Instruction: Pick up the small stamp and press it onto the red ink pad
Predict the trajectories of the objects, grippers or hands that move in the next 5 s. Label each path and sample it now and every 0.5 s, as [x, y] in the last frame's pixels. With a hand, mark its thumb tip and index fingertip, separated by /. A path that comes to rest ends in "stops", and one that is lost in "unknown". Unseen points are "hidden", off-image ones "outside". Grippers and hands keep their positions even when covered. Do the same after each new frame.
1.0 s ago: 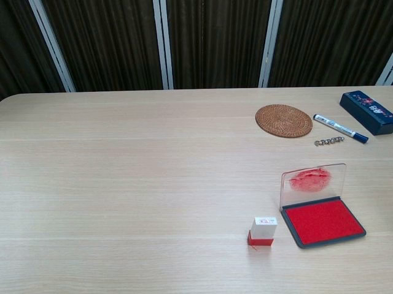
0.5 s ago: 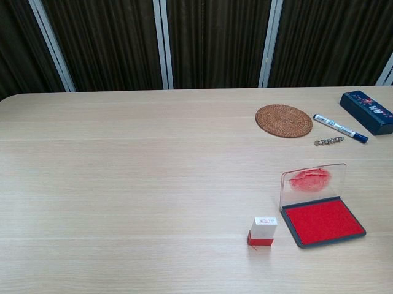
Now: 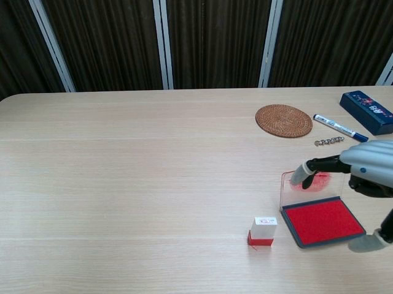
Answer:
small white stamp with red base: [262, 232] [262, 232] [262, 232] [262, 232] [262, 230] [260, 226] [279, 207] [330, 203] [330, 209] [326, 212] [325, 214]
grey robot hand: [350, 246]/[293, 183] [308, 244]/[270, 198] [288, 241]/[260, 206] [279, 239]/[257, 214] [273, 234]/[257, 215] [268, 228]/[258, 214] [288, 208]/[279, 194] [339, 202]/[328, 190] [337, 208]/[328, 196] [333, 211]/[324, 199] [331, 213]/[323, 201]

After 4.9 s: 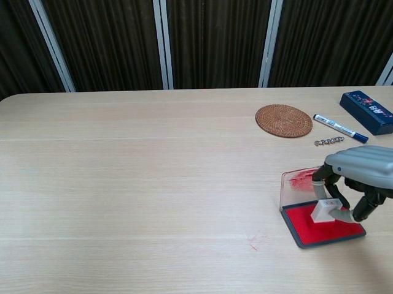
small white stamp with red base: [325, 214] [326, 215] [319, 210] [291, 218] [267, 249] [274, 254] stops
grey robot hand: [331, 213]/[323, 200] [330, 215]/[322, 203] [325, 209]/[316, 198] [300, 217]/[290, 205] [275, 249]/[265, 237] [282, 255]/[270, 242] [283, 252]/[268, 242] [287, 252]/[268, 239] [313, 220]/[287, 202] [335, 191]/[304, 168] outside

